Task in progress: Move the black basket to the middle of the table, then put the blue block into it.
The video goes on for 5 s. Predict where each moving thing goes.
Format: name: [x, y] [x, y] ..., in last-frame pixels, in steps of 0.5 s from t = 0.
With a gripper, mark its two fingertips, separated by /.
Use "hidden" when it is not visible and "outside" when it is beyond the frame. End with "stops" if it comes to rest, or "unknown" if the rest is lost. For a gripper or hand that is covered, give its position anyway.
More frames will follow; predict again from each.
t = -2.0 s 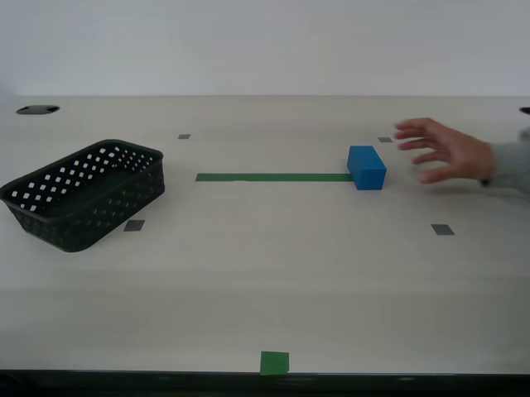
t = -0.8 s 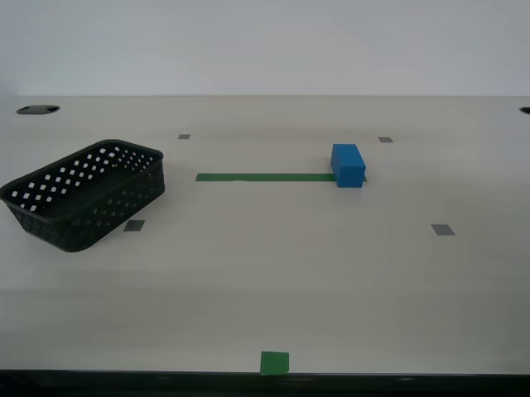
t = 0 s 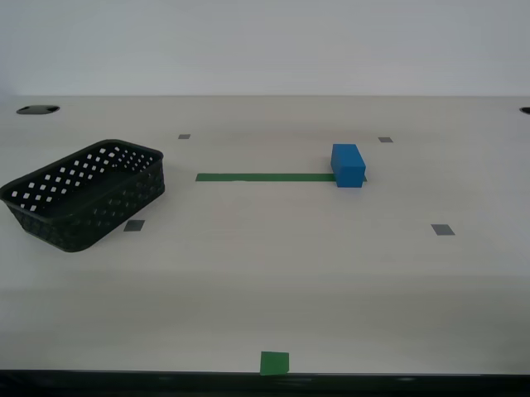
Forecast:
black perforated basket: [84, 194] [84, 194] [84, 194] [84, 194] [84, 194] [94, 189] [127, 170] [220, 114] [267, 135] [264, 149] [263, 158]
robot's left gripper: outside [47, 100]/[47, 100] [39, 131]/[56, 136] [36, 160]/[65, 164] [45, 171]/[74, 176] [60, 191]/[66, 192] [84, 159]/[84, 159] [190, 101]/[190, 101] [236, 138]/[236, 138] [227, 142]/[228, 143] [229, 110]/[249, 110]
robot's right gripper: outside outside [528, 14]/[528, 14] [528, 14]/[528, 14] [528, 14]/[528, 14] [527, 14]/[527, 14] [527, 14]/[527, 14] [527, 18]/[527, 18] [526, 23]/[526, 23] [525, 28]/[525, 28] [490, 46]/[490, 46]

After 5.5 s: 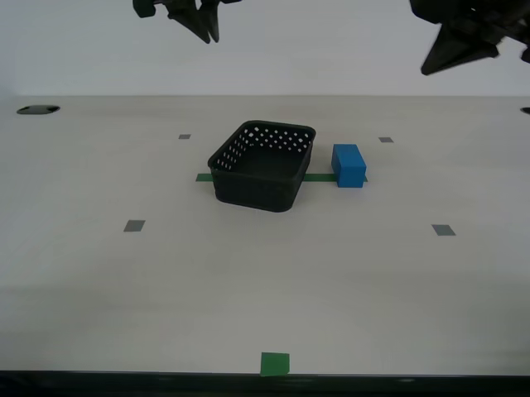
blue block: [349, 165] [349, 165] [349, 165] [349, 165] [338, 138] [302, 77] [260, 73] [259, 123] [258, 163] stops
robot's left gripper: [212, 43]/[219, 42] [163, 42]/[163, 42] [161, 41]/[161, 41] [161, 41]/[161, 41] [160, 41]/[160, 41] stops
robot's right gripper: [420, 66]/[420, 66] [368, 115]/[369, 115] [337, 137]/[370, 142] [329, 176]/[363, 178] [331, 151]/[350, 153] [280, 85]/[300, 91] [249, 72]/[268, 76] [241, 69]/[278, 77] stops

